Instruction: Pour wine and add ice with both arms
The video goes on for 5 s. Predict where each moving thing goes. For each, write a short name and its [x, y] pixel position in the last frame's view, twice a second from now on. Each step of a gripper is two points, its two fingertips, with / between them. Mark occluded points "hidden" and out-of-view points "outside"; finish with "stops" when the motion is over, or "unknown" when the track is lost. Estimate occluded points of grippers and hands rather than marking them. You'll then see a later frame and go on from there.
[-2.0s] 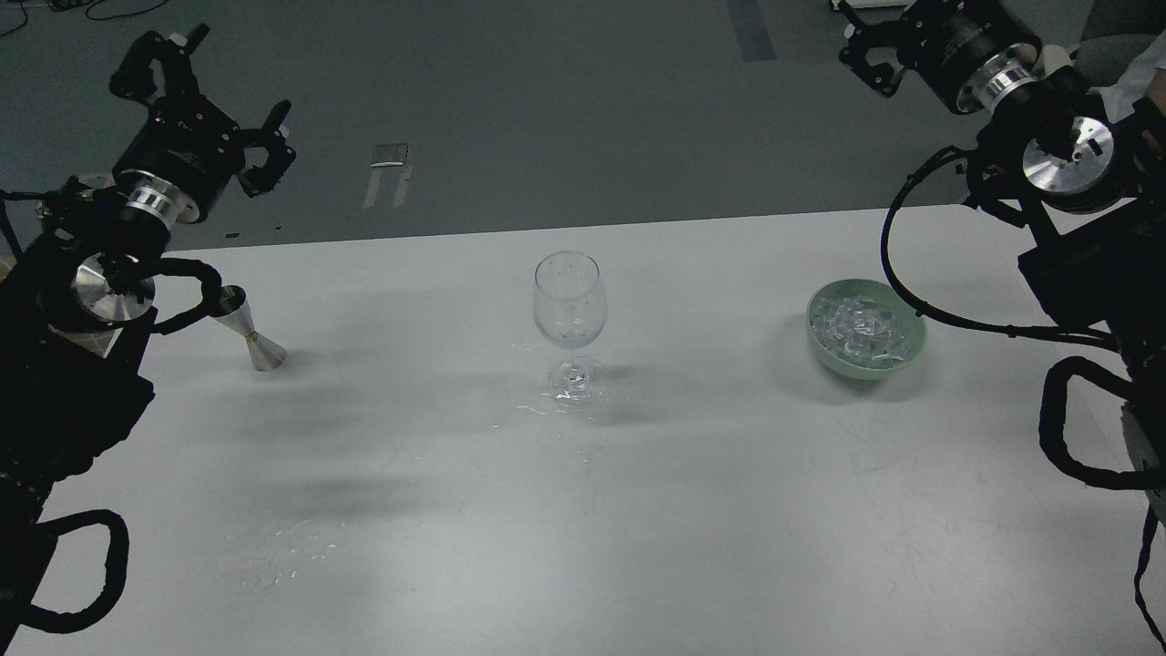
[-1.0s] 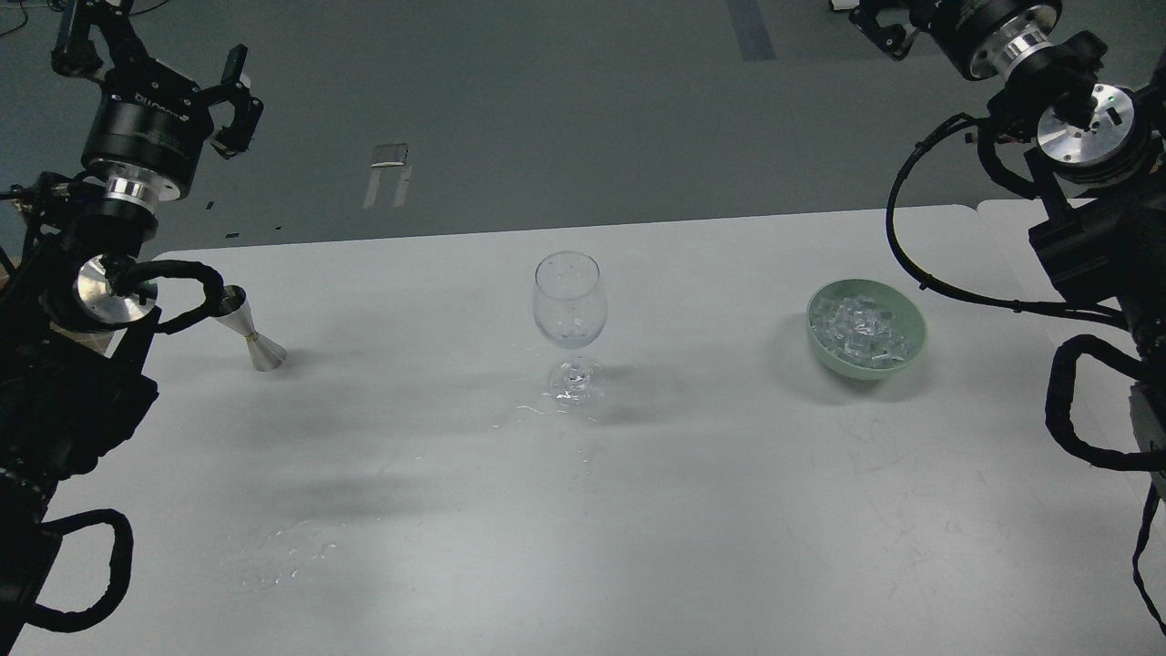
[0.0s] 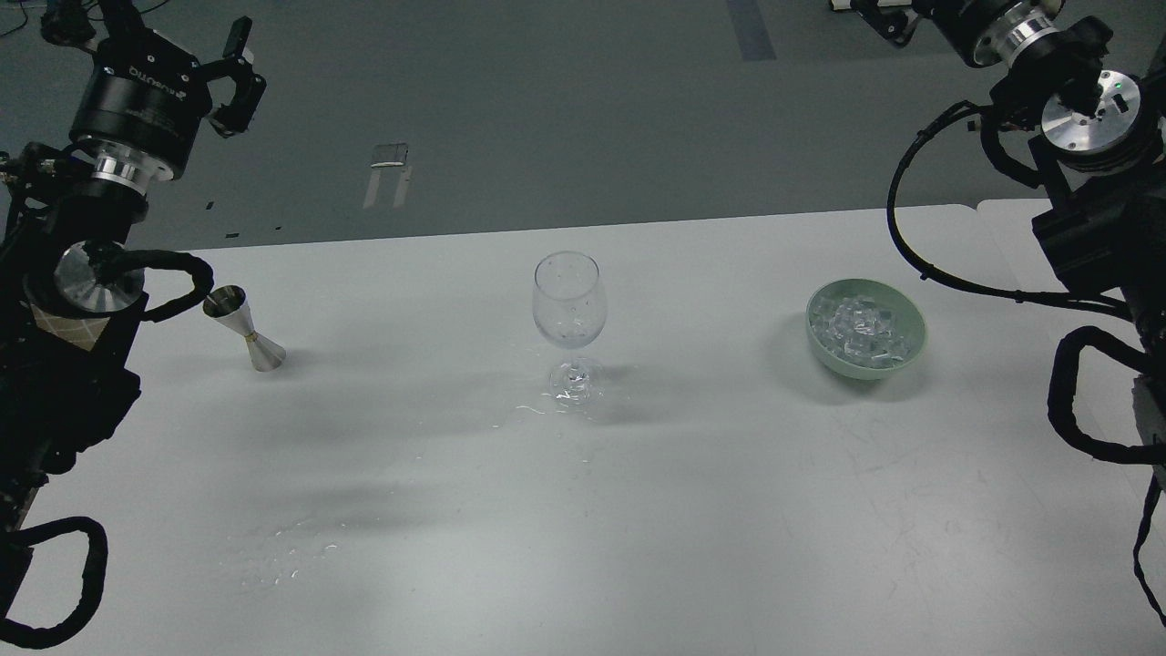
steel jigger: [246, 328] [246, 328] [246, 328] [246, 328] [246, 328] [246, 328] [246, 328] [246, 328] [247, 325] [249, 307] [249, 264]
robot's left gripper: outside/[232, 14] outside/[219, 65] [109, 176]/[212, 244] [201, 317]/[286, 366] [200, 358]/[286, 372] [210, 348]/[276, 352] [216, 346]/[269, 348] [217, 331]/[266, 332] [227, 316]/[264, 318] [231, 308]/[259, 309] [237, 298]/[243, 298]
robot's right gripper: outside outside outside outside outside outside outside/[861, 3] outside/[869, 6] outside outside/[866, 10] outside/[863, 10]

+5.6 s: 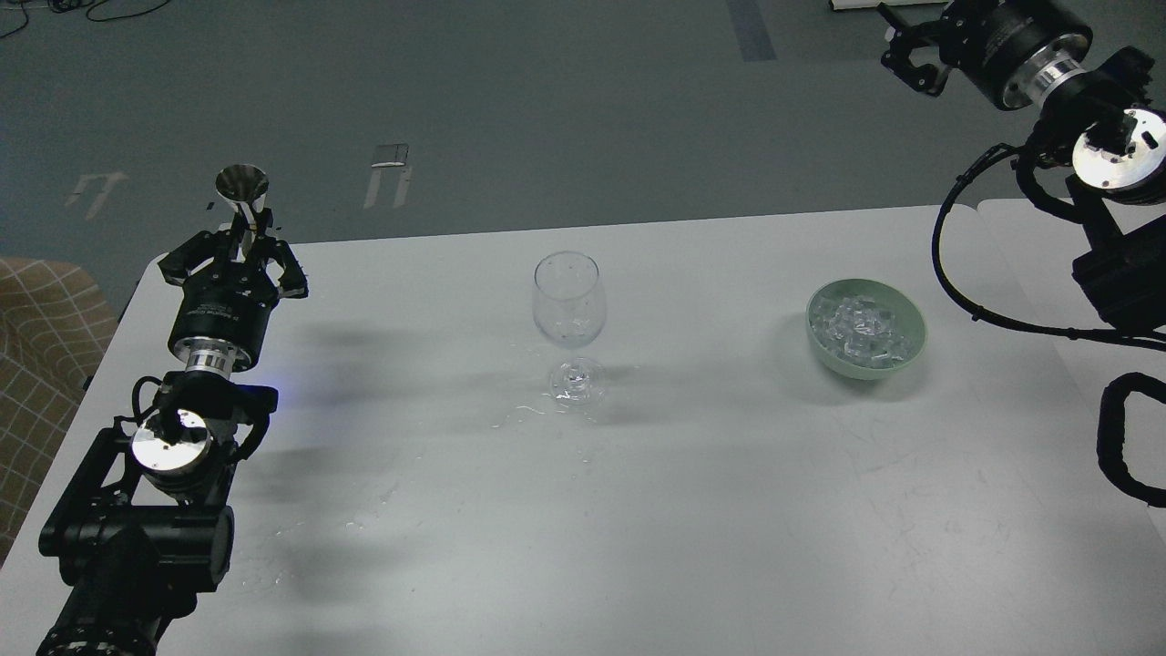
steel jigger: [248, 211] [330, 191] [404, 201] [466, 211] [477, 219] [497, 221] [494, 224] [491, 224] [489, 222] [494, 208] [503, 197]
robot's left gripper: [254, 206]/[260, 206] [347, 160]/[353, 162] [423, 207]/[428, 209] [470, 218]/[474, 220] [477, 217]/[481, 220] [500, 212]/[503, 215] [491, 217]/[494, 222] [499, 220]/[501, 224] [484, 214]/[486, 218] [490, 194]/[491, 198] [509, 191]/[509, 194]
robot's right gripper: outside/[888, 3] outside outside outside outside outside outside outside outside stops

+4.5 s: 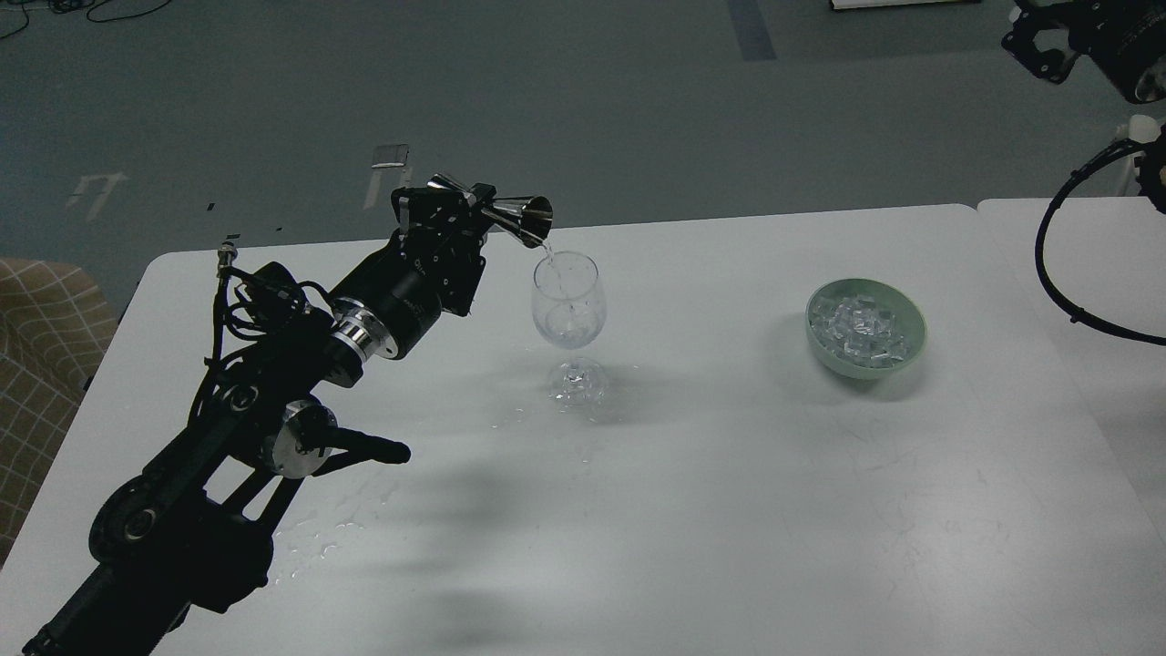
steel jigger: [494, 208] [503, 196] [504, 170] [432, 179] [311, 183] [281, 253] [278, 278] [273, 284] [285, 298] stops
robot's left gripper: [490, 194]/[491, 198] [509, 190]/[509, 194] [518, 140]/[517, 143] [428, 151]/[429, 153] [292, 175]/[295, 177] [279, 261]/[283, 262] [277, 284]/[283, 284] [263, 289]/[284, 289] [261, 286]/[295, 286] [249, 280]/[307, 281] [201, 187]/[290, 196]
robot's right gripper: outside outside outside outside outside/[1044, 9] outside/[1033, 60] outside/[1050, 71] outside/[1039, 75] outside/[1039, 75] outside/[1042, 70] outside/[1056, 54]

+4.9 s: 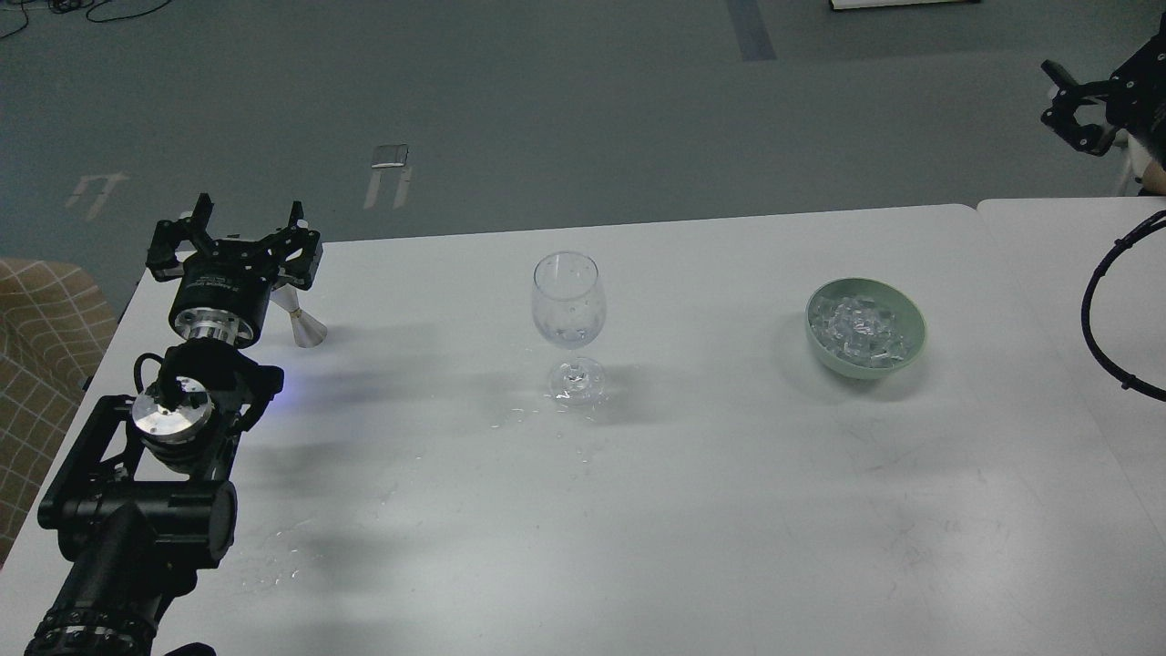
robot's left gripper: [205, 199]/[292, 206] outside/[314, 52] [299, 3]/[378, 71] [269, 9]/[356, 72] [285, 15]/[371, 78] [284, 27]/[369, 88] [281, 38]/[365, 97] [276, 47]/[361, 105] [275, 61]/[359, 117] stops
robot's right gripper: outside/[1056, 60] outside outside/[1096, 40] [1000, 95]/[1057, 127] [961, 237]/[1036, 228] [894, 260]/[963, 248] [859, 296]/[922, 285] [846, 312]/[897, 302] [851, 311]/[895, 303] [845, 324]/[881, 317] [847, 327]/[877, 322]

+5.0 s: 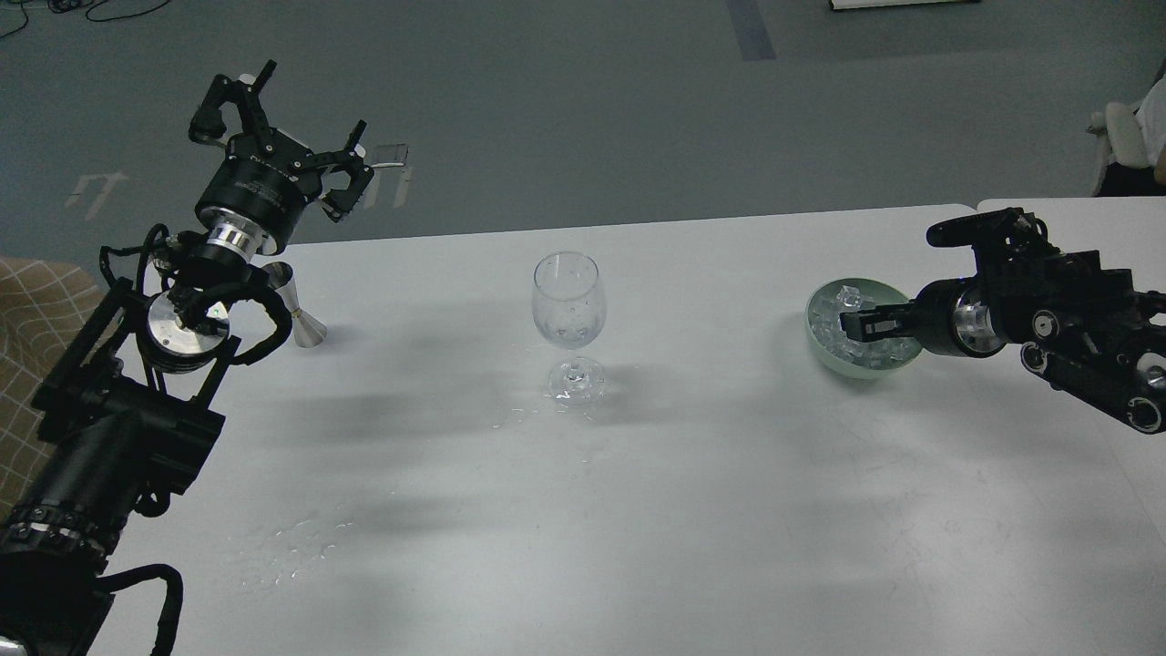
robot's left gripper: [271, 65]/[355, 120] [266, 70]/[350, 124] [267, 72]/[350, 126] [265, 73]/[349, 127] [268, 74]/[352, 128] [268, 87]/[350, 140] [273, 94]/[355, 146] [270, 93]/[352, 145] [273, 94]/[355, 146] [259, 108]/[342, 157] [260, 109]/[343, 158]
robot's right gripper: [846, 327]/[877, 322] [850, 328]/[872, 324] [856, 321]/[877, 318] [879, 252]/[901, 248] [876, 273]/[902, 269] [843, 329]/[871, 326] [852, 341]/[880, 338] [857, 325]/[886, 321] [874, 328]/[903, 326] [856, 334]/[885, 332] [862, 345]/[875, 343]

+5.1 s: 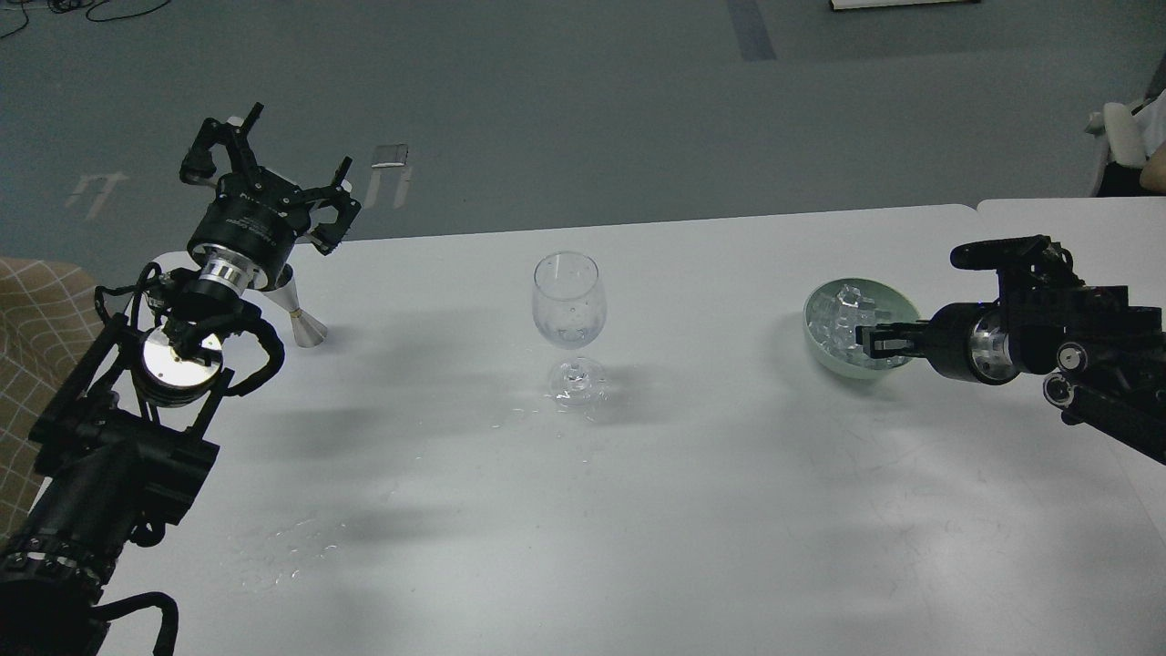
clear ice cube: [860, 337] [795, 291] [704, 232] [579, 213] [556, 225] [558, 240] [563, 282] [572, 328] stops
robot's left gripper: [258, 108]/[341, 157] [257, 108]/[340, 157] [248, 101]/[332, 151] [202, 89]/[290, 141] [190, 89]/[280, 141] [182, 88]/[273, 139] [181, 88]/[272, 139] [192, 93]/[281, 145] [212, 81]/[299, 136] [254, 94]/[340, 145] [250, 92]/[334, 142]
robot's right gripper: [868, 342]/[868, 342] [875, 314]/[875, 314] [797, 199]/[797, 199] [576, 220]/[576, 220] [561, 238]/[561, 238] [560, 240]/[572, 236] [548, 244]/[576, 233] [543, 129]/[610, 124] outside outside outside

